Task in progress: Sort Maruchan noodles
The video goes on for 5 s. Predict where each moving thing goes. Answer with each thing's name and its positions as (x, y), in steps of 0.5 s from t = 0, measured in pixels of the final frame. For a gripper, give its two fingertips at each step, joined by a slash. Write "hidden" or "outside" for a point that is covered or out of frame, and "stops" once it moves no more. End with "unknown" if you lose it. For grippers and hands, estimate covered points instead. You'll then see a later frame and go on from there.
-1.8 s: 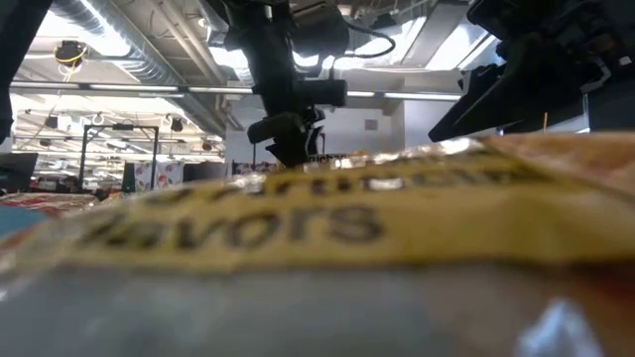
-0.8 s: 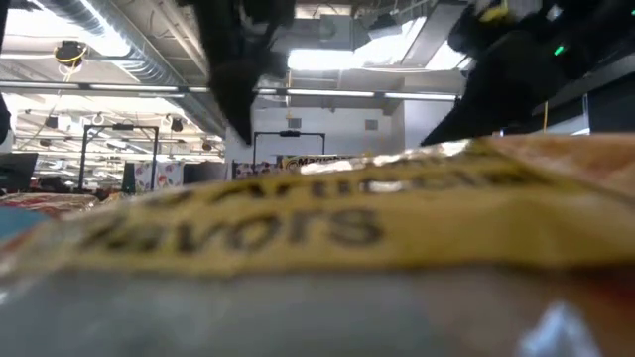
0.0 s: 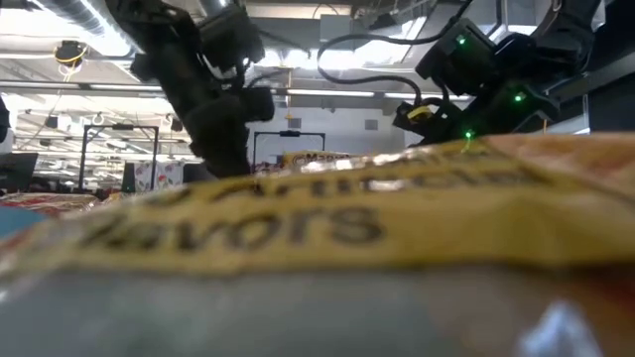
robot's left gripper: (258, 201)/(259, 198) (253, 190)/(253, 184) (280, 172)/(289, 172) (300, 191)/(308, 189) (307, 189)/(313, 186) (307, 170)/(313, 164) (259, 127)/(269, 122) (193, 142)/(212, 143) (170, 181)/(190, 183) (163, 199)/(182, 205) (169, 203)/(177, 206)
robot's right gripper: (382, 211)/(391, 206) (405, 200)/(407, 192) (362, 126)/(356, 133) (327, 169)/(325, 169) (317, 169)/(323, 165) (355, 102)/(351, 110) (423, 124)/(412, 127) (421, 127)/(412, 128) (420, 127)/(412, 128) (424, 138)/(416, 137) (422, 137)/(415, 136)

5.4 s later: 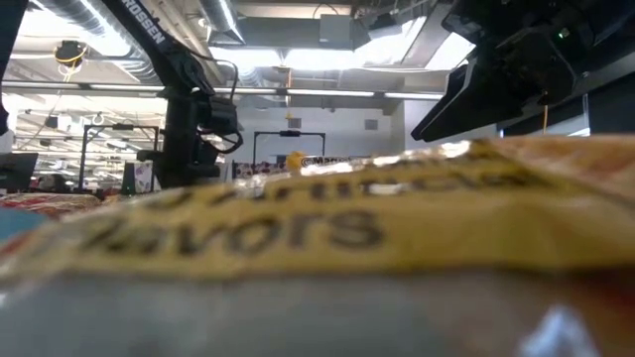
yellow creamy chicken ramen packet: (154, 206) (162, 198) (182, 185) (205, 164) (229, 138) (243, 132) (255, 130) (266, 129) (257, 125) (253, 116) (253, 113)
robot's left gripper: (172, 205)/(173, 205) (204, 180)/(204, 180) (221, 153)/(221, 153) (239, 125)/(239, 125) (268, 74)/(268, 74) (284, 71)/(285, 70) (286, 69)/(287, 68) (292, 62)/(292, 61) (291, 61)/(292, 60) (284, 43)/(294, 34) (296, 41)/(308, 30)
robot's right gripper: (422, 138)/(415, 136) (422, 138)/(415, 136) (425, 136)/(418, 139) (401, 116)/(400, 132) (354, 72)/(361, 115) (296, 76)/(316, 119) (256, 83)/(287, 117) (249, 105)/(279, 128) (261, 114)/(270, 120) (260, 100)/(269, 107) (260, 104)/(268, 110)

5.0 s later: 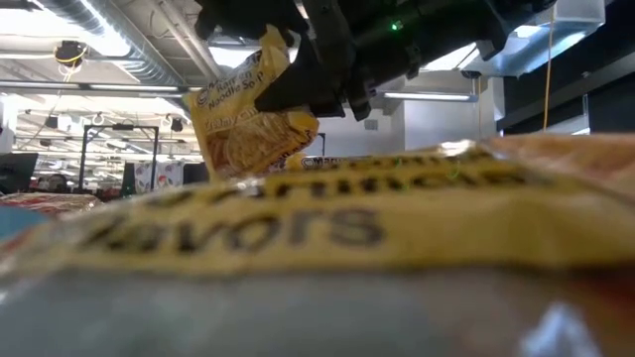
yellow creamy chicken ramen packet: (253, 113) (286, 73) (318, 56) (347, 53) (361, 49) (362, 50) (361, 53) (357, 61) (353, 70) (345, 103) (337, 135)
robot's left gripper: (296, 41)/(308, 30) outside outside outside (334, 16)/outside (355, 41)/(363, 3) (346, 72)/(353, 44) (351, 67)/(355, 52) (338, 87)/(342, 77) (333, 111)/(339, 104) (328, 142)/(333, 137)
robot's right gripper: (260, 104)/(268, 110) (296, 69)/(302, 74) (353, 29)/(353, 37) (391, 34)/(388, 44) (381, 34)/(378, 45) (381, 34)/(378, 46) (381, 34)/(378, 45) (380, 36)/(377, 50) (437, 60)/(428, 75) (467, 134)/(462, 137) (467, 139)/(463, 140)

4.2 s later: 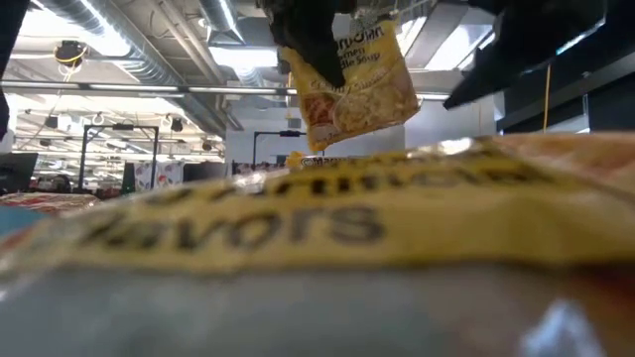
yellow creamy chicken ramen packet: (349, 84) (342, 116) (334, 147) (327, 164) (325, 174) (327, 187) (329, 191) (329, 194) (327, 196) stops
robot's left gripper: (337, 99)/(342, 90) (335, 115)/(340, 108) (331, 151)/(336, 146) (316, 165)/(321, 161) (308, 178)/(309, 177) (314, 191)/(314, 191) (320, 190)/(320, 190) (317, 186)/(319, 190) (315, 178)/(318, 185) (313, 169)/(319, 178) (317, 145)/(324, 151)
robot's right gripper: (457, 97)/(449, 106) (467, 137)/(463, 139) stops

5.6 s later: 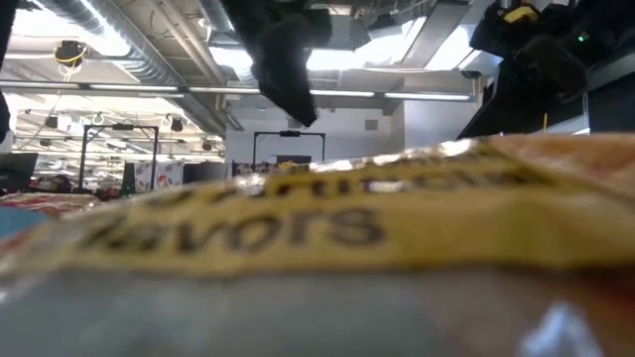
yellow creamy chicken ramen packet: (325, 200) (325, 200) (325, 200) (325, 200) (322, 199) (321, 187) stops
robot's left gripper: (311, 125)/(316, 119) (318, 135)/(327, 127) (318, 176)/(325, 177) (314, 192)/(318, 193) (317, 187)/(317, 188) (314, 149)/(314, 149) (314, 150)/(314, 150) (315, 149)/(315, 149) (321, 149)/(321, 149) stops
robot's right gripper: (460, 144)/(458, 145) (448, 142)/(446, 141) (448, 141)/(446, 141) (448, 141)/(446, 141) (448, 141)/(446, 140) (420, 126)/(420, 127) (346, 158)/(346, 158) (327, 191)/(327, 191) (331, 196)/(331, 196) stops

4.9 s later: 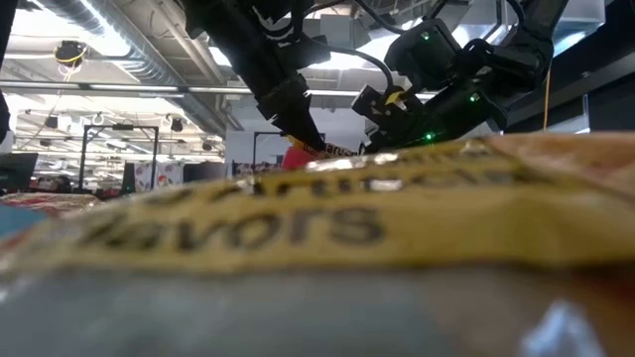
yellow creamy chicken ramen packet: (321, 182) (321, 183) (321, 196) stops
robot's left gripper: (320, 146)/(323, 149) (317, 146)/(320, 150) (318, 143)/(322, 147) (309, 125)/(313, 125) (311, 137)/(316, 133) (314, 133)/(318, 128) (314, 134)/(318, 128) (318, 124)/(321, 117) (316, 117)/(318, 107) (307, 121)/(308, 102) (321, 144)/(329, 129)
robot's right gripper: (332, 198)/(332, 193) (332, 190)/(333, 182) (332, 187)/(333, 179) (380, 138)/(380, 135) (455, 167)/(462, 164) (490, 204)/(491, 204) (474, 217)/(474, 217) (459, 219)/(459, 219) (469, 214)/(469, 214) (429, 213)/(427, 214) (612, 204)/(606, 206)

